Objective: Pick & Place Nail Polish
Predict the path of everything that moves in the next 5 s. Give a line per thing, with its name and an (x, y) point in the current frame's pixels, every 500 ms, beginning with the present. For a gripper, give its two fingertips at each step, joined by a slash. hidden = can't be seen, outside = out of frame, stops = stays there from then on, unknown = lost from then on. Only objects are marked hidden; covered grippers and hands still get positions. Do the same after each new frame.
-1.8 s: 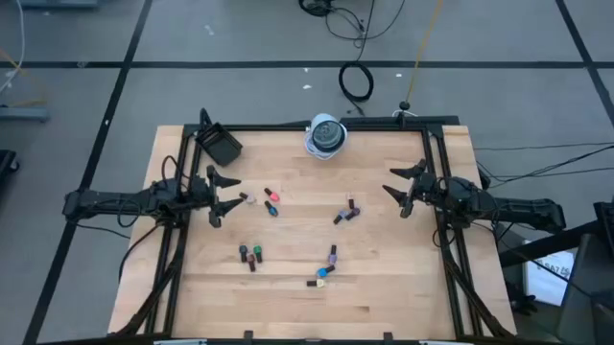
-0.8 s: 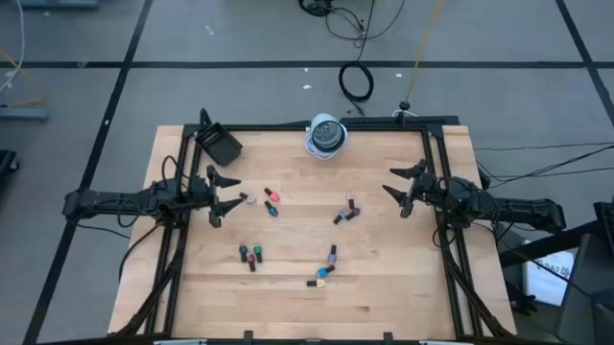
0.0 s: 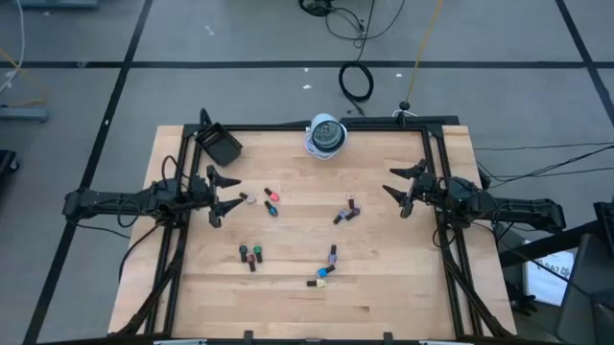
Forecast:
robot's right gripper: (383, 186)/(389, 171) (383, 186)/(389, 171) (383, 186)/(389, 171) (383, 186)/(389, 171) (383, 186)/(389, 171) (383, 186)/(389, 171) (383, 186)/(389, 171) (384, 184)/(390, 169) (388, 177)/(392, 166) (389, 173)/(392, 164) (351, 196)/(362, 188)

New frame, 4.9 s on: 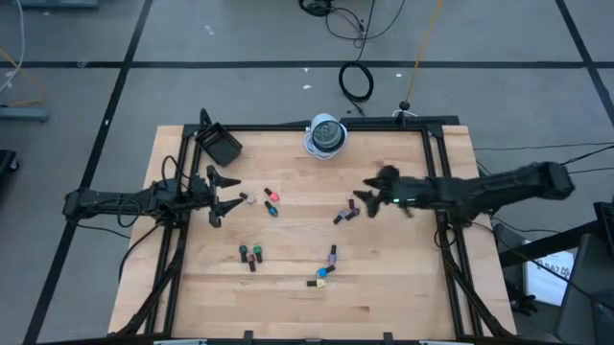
pale pink nail polish bottle: (350, 201) hidden hidden hidden hidden hidden hidden (327, 182) (329, 178) (326, 174) (314, 176)
robot's left gripper: (243, 182)/(245, 199) (243, 182)/(245, 199) (243, 182)/(245, 199) (243, 182)/(245, 199) (243, 182)/(245, 199) (243, 182)/(245, 199) (243, 182)/(245, 199) (242, 181)/(243, 198) (243, 182)/(243, 196) (244, 176)/(247, 184) (266, 175)/(273, 185)
robot's right gripper: (353, 192)/(362, 183) (346, 203)/(359, 197) (346, 208)/(357, 203) (348, 205)/(356, 201) (350, 202)/(355, 200) (348, 196)/(350, 194) (329, 189)/(330, 186) (330, 184)/(330, 180) (329, 179)/(330, 176) (327, 174)/(327, 171) (315, 174)/(315, 171)

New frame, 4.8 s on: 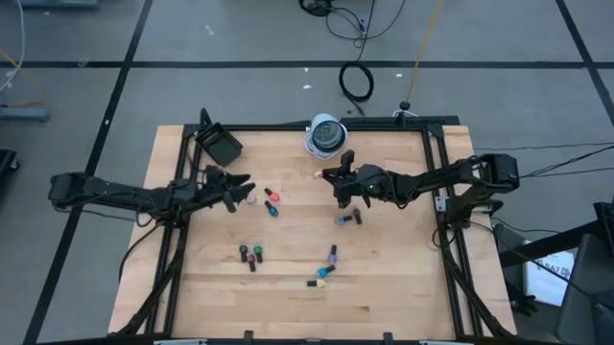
pale pink nail polish bottle: (320, 174) (304, 177) (303, 175) (303, 175) (303, 172) (300, 167) hidden hidden hidden (246, 147) (240, 155)
robot's left gripper: (254, 176)/(258, 185) (284, 170)/(292, 182) (303, 169)/(312, 181) (303, 165)/(311, 176) (307, 171)/(309, 173) (290, 158)/(292, 161) (250, 156)/(252, 158) (222, 146)/(225, 146) (214, 142)/(217, 142) (223, 146)/(226, 146) (261, 168)/(261, 171)
robot's right gripper: (321, 174)/(321, 171) (306, 176)/(306, 173) (305, 175)/(305, 172) (305, 175)/(306, 172) (305, 176)/(305, 172) (312, 174)/(316, 162) (331, 163)/(338, 151) (340, 155)/(348, 144) stops

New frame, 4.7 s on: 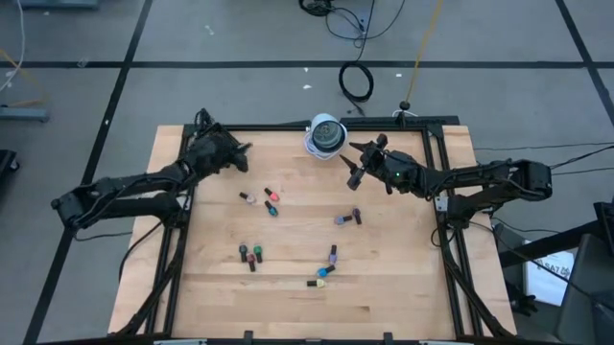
pale pink nail polish bottle: (246, 147) (237, 161) (228, 175) hidden hidden hidden (223, 144) stops
robot's left gripper: (249, 144)/(251, 145) (252, 193)/(250, 195) (232, 175)/(230, 178) (265, 168)/(266, 170) (227, 146)/(230, 146) (211, 144)/(217, 143) (211, 144)/(217, 143) (219, 147)/(225, 148) (218, 146)/(224, 147) (222, 146)/(228, 146) (228, 153)/(233, 154)
robot's right gripper: (340, 154)/(348, 144) (340, 154)/(348, 144) (340, 154)/(348, 144) (340, 154)/(348, 144) (340, 154)/(348, 144) (340, 154)/(348, 144) (340, 156)/(347, 145) (347, 206)/(351, 195) (354, 219)/(360, 209) (356, 222)/(363, 212) (359, 219)/(361, 215)

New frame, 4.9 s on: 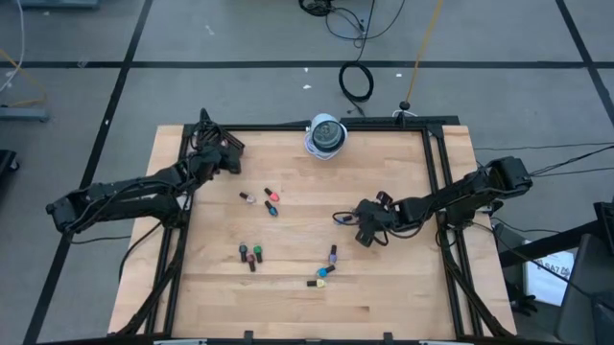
dark purple nail polish bottle: hidden hidden hidden (327, 194) (327, 194) (327, 194) (327, 193) (328, 192) (330, 191) (328, 197) (319, 211)
robot's left gripper: (226, 152)/(232, 153) (233, 156)/(239, 157) (266, 166)/(268, 170) (277, 189)/(277, 194) (315, 190)/(319, 200) (330, 183)/(336, 195) (332, 184)/(338, 195) (333, 186)/(336, 190) (334, 188)/(335, 190) (330, 183)/(331, 186) (323, 218)/(322, 222)
robot's right gripper: (358, 220)/(362, 214) (358, 216)/(359, 214) (342, 197)/(342, 194) (332, 193)/(332, 190) (333, 191)/(333, 188) (333, 190)/(333, 187) (333, 190)/(333, 187) (333, 189)/(333, 186) (333, 189)/(333, 186) (333, 189)/(339, 175) (339, 180)/(345, 167)

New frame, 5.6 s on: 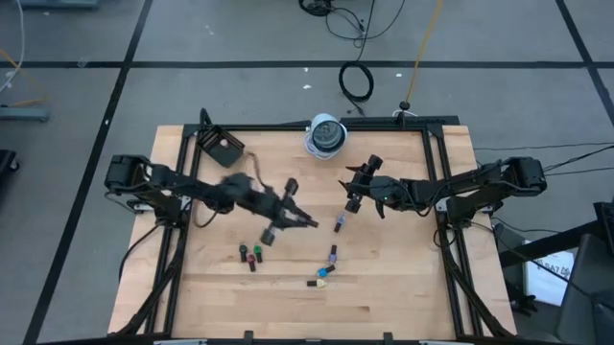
dark purple nail polish bottle: (310, 222) (277, 236) (286, 239) (303, 205) hidden hidden hidden hidden hidden hidden hidden
black rectangular container: (221, 146) (221, 146) (221, 146) (221, 146) (221, 146) (221, 146) (221, 146) (221, 146) (223, 148) (235, 157) (248, 166)
robot's left gripper: (309, 219)/(307, 223) (267, 244)/(262, 246) (288, 234)/(284, 237) (304, 201)/(305, 204) (253, 159)/(255, 161) (220, 145)/(224, 146) (213, 144)/(216, 144) (214, 145)/(218, 145) (211, 144)/(220, 146) (213, 147)/(223, 149) (258, 156)/(266, 160)
robot's right gripper: (339, 180)/(345, 168) (339, 179)/(345, 167) (339, 179)/(345, 167) (339, 179)/(345, 167) (339, 179)/(345, 168) (341, 177)/(347, 166) (341, 177)/(347, 166) (341, 177)/(347, 166) (341, 177)/(347, 166) (335, 198)/(337, 185) (342, 229)/(341, 216)

